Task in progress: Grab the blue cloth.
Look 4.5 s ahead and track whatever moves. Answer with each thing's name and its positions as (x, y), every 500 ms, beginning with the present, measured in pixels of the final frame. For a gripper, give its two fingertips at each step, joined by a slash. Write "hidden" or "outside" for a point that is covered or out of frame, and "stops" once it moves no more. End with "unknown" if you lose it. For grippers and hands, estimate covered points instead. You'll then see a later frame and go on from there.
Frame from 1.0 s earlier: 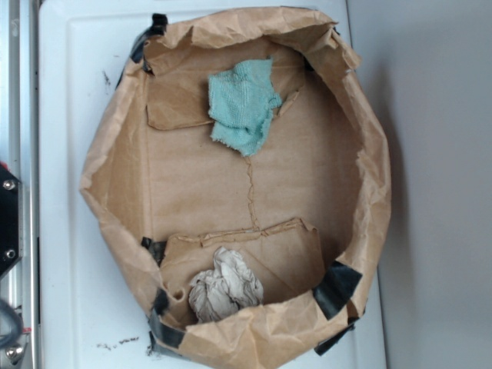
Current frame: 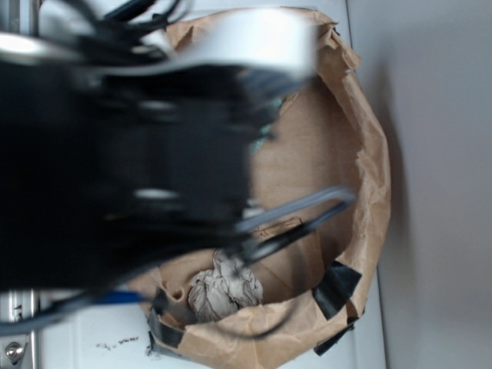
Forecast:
blue cloth: (243, 106) (243, 106) (243, 106) (243, 106) (246, 106) (239, 105) (240, 106) (242, 108) (241, 110) (149, 159)
black robot gripper: (219, 192)/(219, 131) (238, 175)/(235, 114) (257, 157)/(251, 97) (273, 143)/(265, 84) (275, 142)/(265, 86) (251, 123)/(241, 66) (260, 109)/(250, 59) (256, 121)/(247, 80) (248, 112)/(244, 97) (160, 160)/(157, 144)

